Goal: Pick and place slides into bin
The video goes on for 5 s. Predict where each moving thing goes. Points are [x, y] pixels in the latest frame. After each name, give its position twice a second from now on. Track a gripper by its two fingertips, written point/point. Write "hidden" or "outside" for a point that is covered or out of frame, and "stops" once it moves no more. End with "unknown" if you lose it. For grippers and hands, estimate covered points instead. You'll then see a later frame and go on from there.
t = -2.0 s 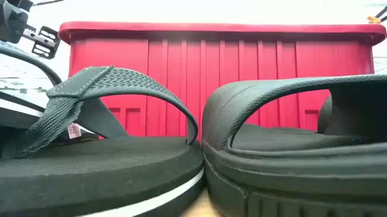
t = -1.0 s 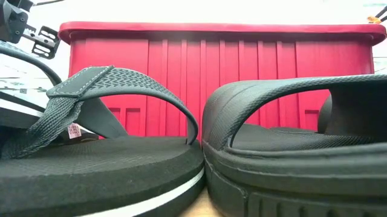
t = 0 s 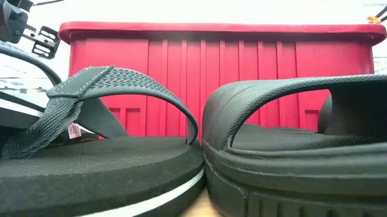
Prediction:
left gripper: [59, 35]/[51, 57] [59, 35]/[51, 57] [59, 35]/[51, 57] [59, 35]/[51, 57] [59, 35]/[51, 57] [59, 31]/[53, 54] [68, 22]/[63, 43] [70, 20]/[62, 41] outside outside outside
right gripper: outside [369, 20]/[375, 8] [355, 10]/[365, 16] outside outside outside outside outside outside outside outside

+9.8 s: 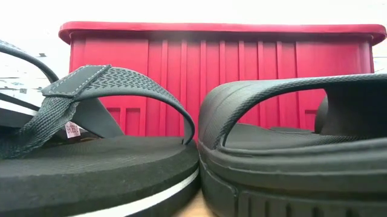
right gripper: outside outside outside outside outside outside outside outside outside [260, 59]/[269, 59] [253, 74]/[262, 74]

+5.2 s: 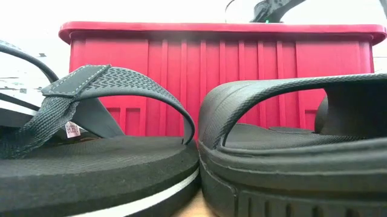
right gripper: [248, 84]/[257, 84] [248, 96]/[257, 96] [249, 99]/[263, 99] [248, 101]/[276, 101] [248, 101]/[278, 101] [258, 78]/[288, 78] [282, 49]/[311, 50] [313, 30]/[340, 33] [344, 10]/[369, 15] outside outside

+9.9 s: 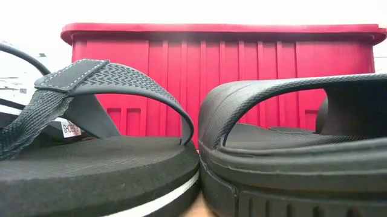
right gripper: outside outside outside outside outside outside outside outside [248, 49]/[257, 49] [248, 81]/[257, 81] [249, 96]/[258, 96]

